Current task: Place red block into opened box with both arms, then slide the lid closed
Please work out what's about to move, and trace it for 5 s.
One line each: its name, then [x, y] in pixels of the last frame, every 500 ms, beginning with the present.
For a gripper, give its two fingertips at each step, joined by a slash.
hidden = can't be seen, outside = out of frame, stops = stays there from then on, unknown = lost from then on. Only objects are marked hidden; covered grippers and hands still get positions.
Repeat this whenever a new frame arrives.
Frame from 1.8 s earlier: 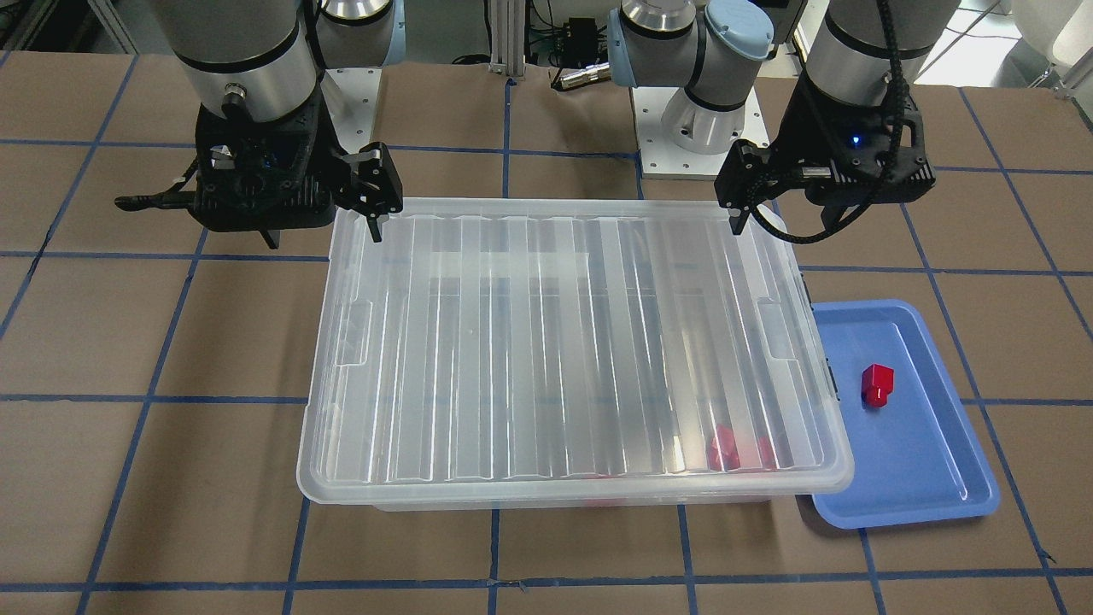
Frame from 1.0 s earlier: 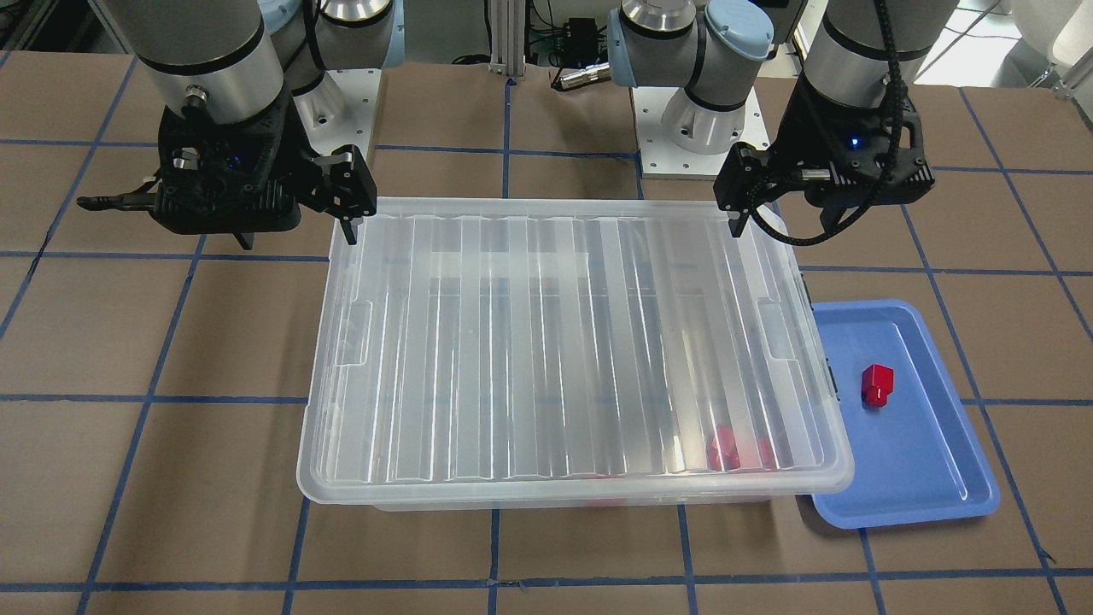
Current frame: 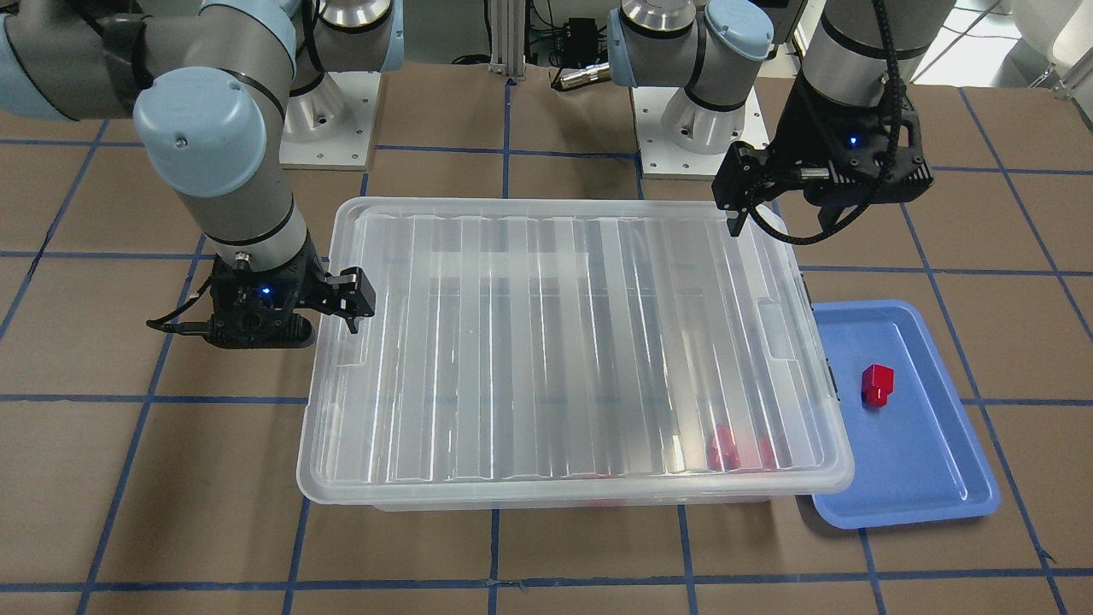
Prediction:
clear plastic lid: [569, 345] [493, 344] [424, 341] [395, 339] [373, 338] stops
robot's left gripper: [816, 225]/[733, 229] [815, 225]/[733, 229] [815, 222]/[733, 227] [815, 222]/[732, 226] [815, 222]/[733, 227] [816, 223]/[734, 228] [841, 231]/[760, 235] [930, 274]/[859, 272] [928, 338]/[869, 330] [914, 380]/[859, 368] [899, 385]/[846, 372]
robot's right gripper: [345, 330]/[269, 331] [279, 333]/[199, 326] [208, 327]/[125, 321] [164, 318]/[79, 309] [153, 312]/[67, 302] [137, 291]/[45, 279] [173, 257]/[77, 248] [310, 243]/[223, 230] [337, 241]/[252, 230] [336, 248]/[251, 236] [332, 252]/[246, 241]

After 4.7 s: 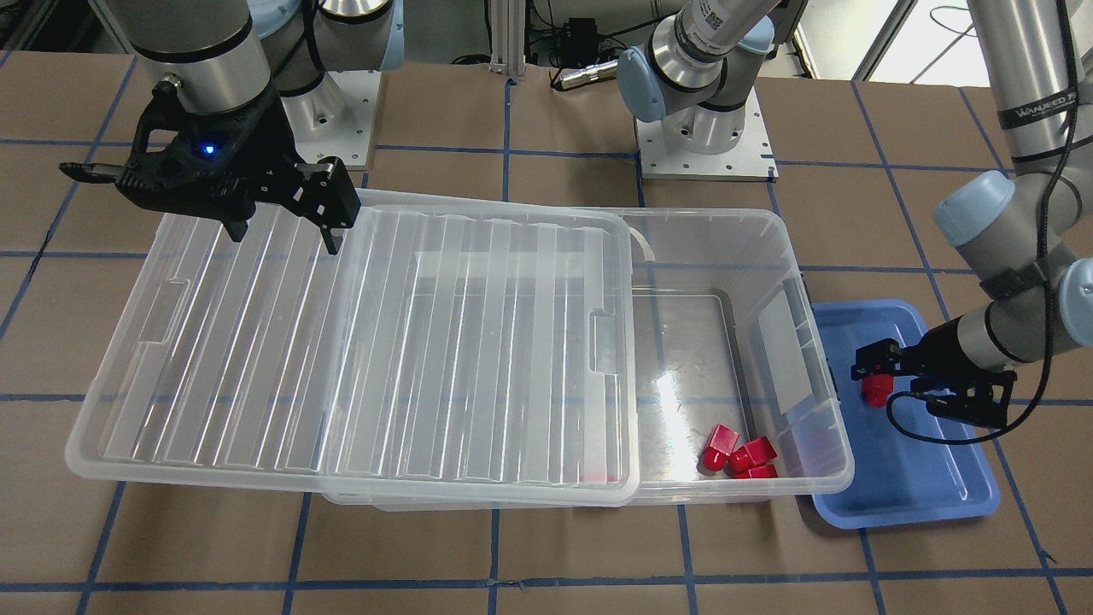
clear plastic lid: [371, 338] [371, 338] [371, 338] [371, 338] [371, 338] [371, 338] [371, 338] [371, 338] [371, 338] [399, 340] [436, 342]
red block: [878, 384] [885, 387] [893, 390] [891, 374] [842, 355] [764, 356] [730, 364] [696, 371] stops
robot's left gripper: [907, 386]/[853, 373] [895, 384]/[844, 371] [884, 381]/[862, 374] [913, 371]/[890, 364] [835, 332]/[809, 328] [757, 346]/[734, 344] [716, 356]/[694, 355] [722, 369]/[687, 366] [781, 335]/[709, 328] [789, 250]/[705, 240] [809, 233]/[724, 224]
robot's right gripper: [334, 249]/[248, 238] [331, 253]/[245, 242] [331, 254]/[246, 243] [333, 254]/[247, 243] [334, 255]/[248, 244] [309, 260]/[223, 248] [258, 263]/[169, 256] [89, 279]/outside [101, 295]/[25, 294] [134, 305]/[62, 305] [197, 325]/[123, 330]

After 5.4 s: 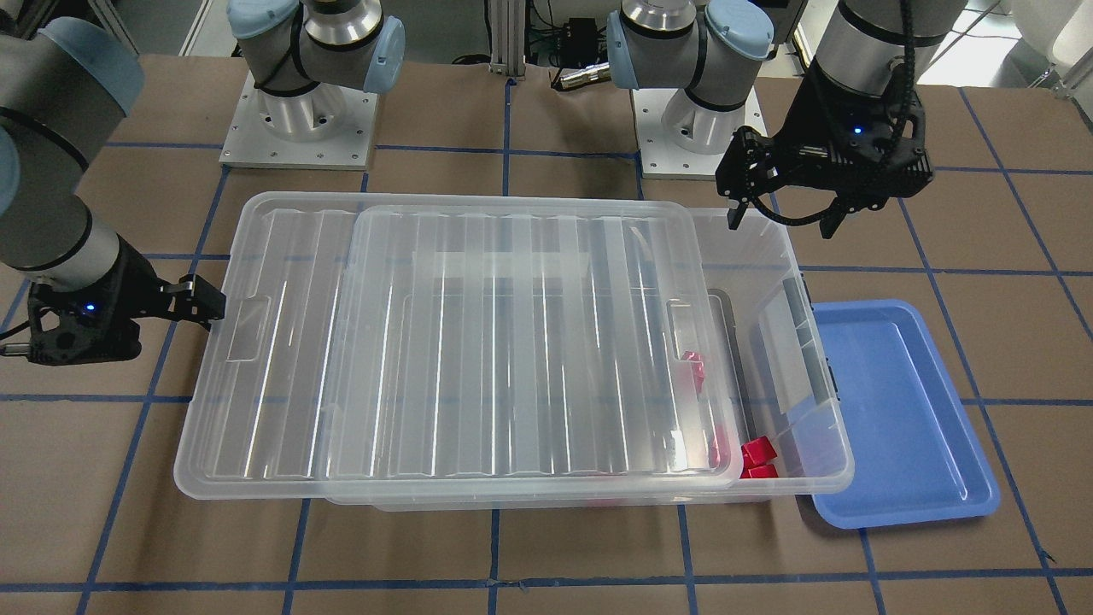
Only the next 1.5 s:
clear plastic lid: [463, 343] [533, 345] [552, 346] [565, 347]
robot's right gripper: [246, 330]/[173, 339] [289, 334]/[216, 342] [312, 340]/[238, 348] [307, 311]/[220, 315]

